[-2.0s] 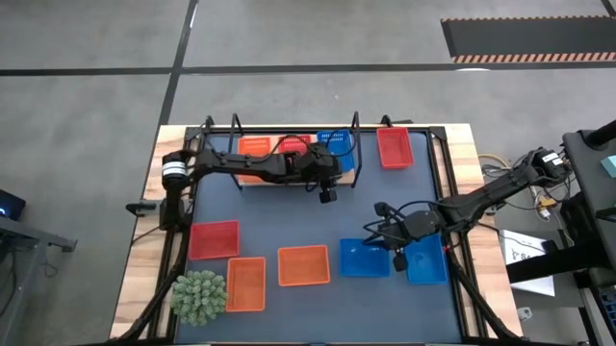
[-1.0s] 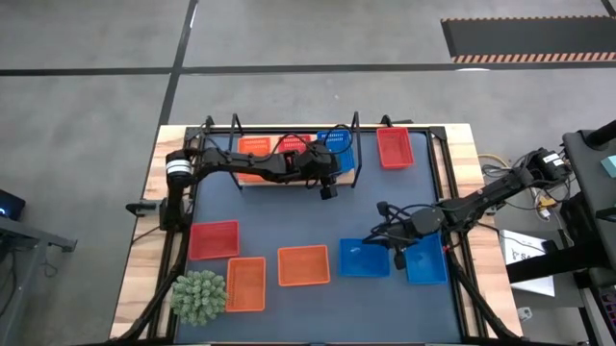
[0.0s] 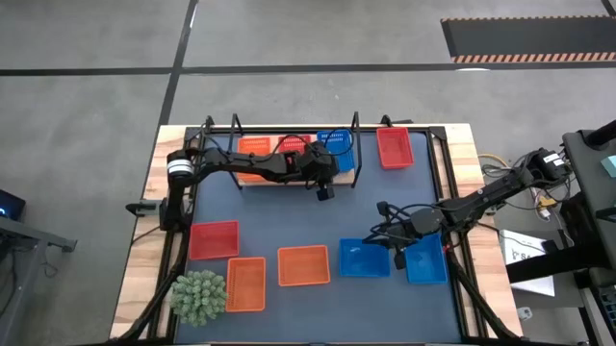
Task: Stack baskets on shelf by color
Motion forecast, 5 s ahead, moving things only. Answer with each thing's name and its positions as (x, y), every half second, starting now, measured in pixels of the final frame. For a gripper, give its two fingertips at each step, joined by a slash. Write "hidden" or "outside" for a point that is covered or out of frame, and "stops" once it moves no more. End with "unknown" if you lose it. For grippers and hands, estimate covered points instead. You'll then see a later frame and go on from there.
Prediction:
robot's left gripper: (336, 168)/(337, 171) (331, 172)/(331, 172) (333, 172)/(333, 172) (335, 168)/(335, 168) (335, 167)/(335, 169) (336, 171)/(336, 173) (343, 223)/(343, 225) (342, 250)/(341, 251) (339, 251)/(339, 253) (336, 249)/(336, 251) (332, 247)/(332, 249)

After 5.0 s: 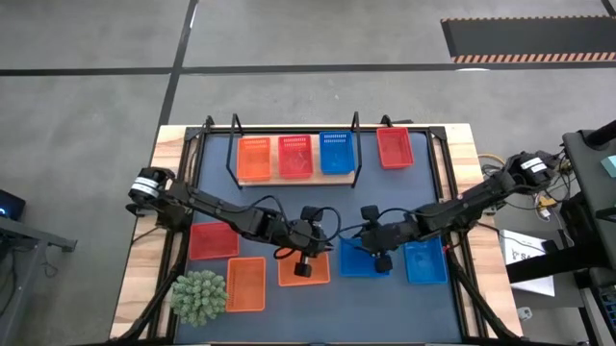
blue plastic basket: (364, 258) (364, 257) (360, 251) (356, 244) (355, 243) (355, 243) (356, 241) (348, 228) (340, 180) (336, 145) (337, 146)
robot's left gripper: (332, 247)/(332, 249) (320, 232)/(320, 233) (315, 224)/(315, 226) (314, 218)/(314, 220) (314, 218)/(314, 220) (315, 217)/(315, 219) (315, 217)/(315, 219) (301, 191)/(302, 193) (285, 187)/(285, 188) stops
robot's right gripper: (353, 248)/(352, 240) (342, 245)/(341, 238) (340, 240)/(339, 234) (344, 211)/(344, 208) (372, 255)/(369, 250) (380, 258)/(376, 249) (369, 261)/(368, 259) (357, 255)/(357, 255) (330, 200)/(330, 200) (334, 159)/(334, 159) (335, 164)/(335, 164)

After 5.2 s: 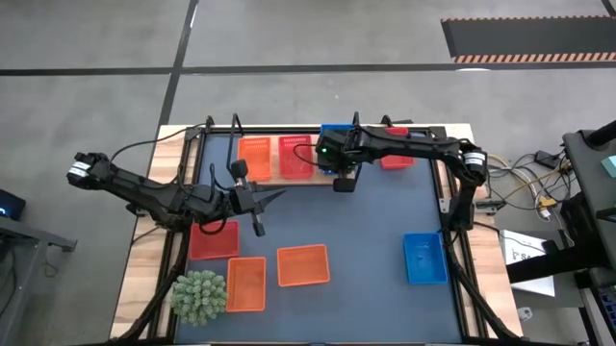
robot's left gripper: (283, 186)/(284, 188) (283, 186)/(284, 188) (283, 186)/(284, 188) (283, 186)/(284, 188) (283, 186)/(284, 188) (283, 186)/(284, 188) (283, 187)/(284, 189) (290, 201)/(290, 203) (305, 229)/(305, 231) (318, 268)/(318, 269) (286, 279)/(284, 281)
robot's right gripper: (335, 164)/(335, 164) (334, 167)/(334, 167) (334, 171)/(334, 164) (329, 161)/(329, 160) (330, 168)/(330, 168) (331, 169)/(331, 169) (323, 199)/(323, 199) (332, 226)/(332, 226) (340, 235)/(340, 235) (354, 228)/(354, 228) (357, 230)/(357, 230)

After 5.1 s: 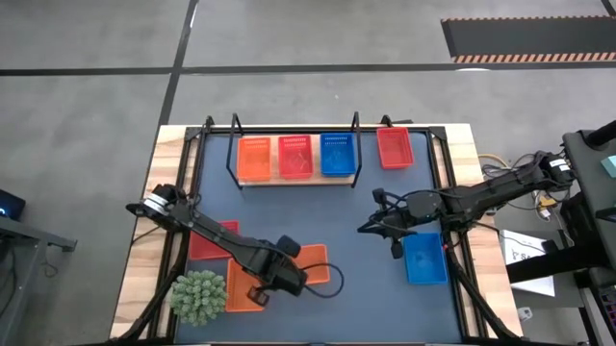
orange plastic basket: (303, 265) (303, 265) (304, 265) (306, 262) (306, 250) (299, 211) (277, 167) (259, 150) (255, 149) stops
robot's left gripper: (282, 275)/(279, 280) (286, 265)/(278, 273) (284, 268)/(276, 276) (294, 274)/(288, 281) (299, 276)/(299, 276) (307, 235)/(306, 235) (282, 181)/(282, 182) (267, 169)/(267, 169) (259, 165)/(259, 165) stops
robot's right gripper: (357, 230)/(357, 230) (358, 231)/(358, 231) (358, 231)/(358, 231) (358, 231)/(358, 231) (360, 231)/(360, 231) (370, 227)/(370, 227) stops

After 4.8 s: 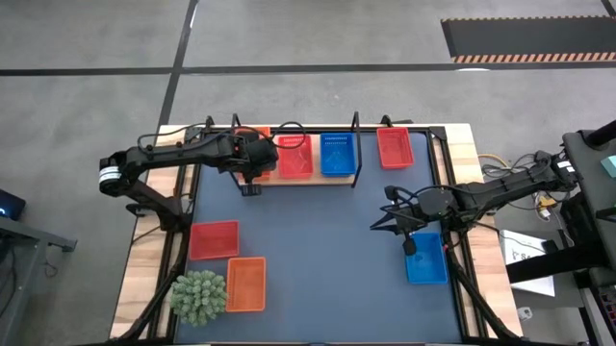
robot's left gripper: (260, 165)/(260, 165) (260, 165)/(260, 165) (260, 169)/(260, 169) (260, 169)/(260, 169) (260, 168)/(260, 172) (267, 164)/(268, 170) (271, 162)/(272, 168) (300, 195)/(301, 202) (302, 222)/(303, 229) (252, 233)/(255, 234) (241, 237)/(245, 239)

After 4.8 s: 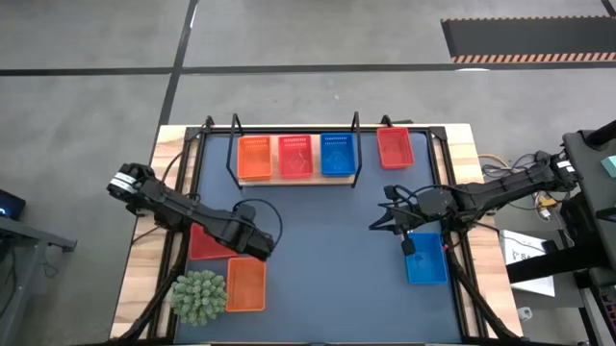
red plastic basket: (214, 240) (214, 238) (213, 238) (211, 238) (212, 234) (224, 231) (273, 218) (288, 193) (293, 164) (295, 148) (296, 151)
robot's left gripper: (244, 234)/(248, 235) (232, 237)/(240, 240) (232, 238)/(242, 242) (230, 238)/(239, 242) (234, 241)/(235, 241) (244, 244)/(244, 244) (282, 242)/(282, 242) (305, 203)/(305, 203) (297, 168)/(297, 168) stops

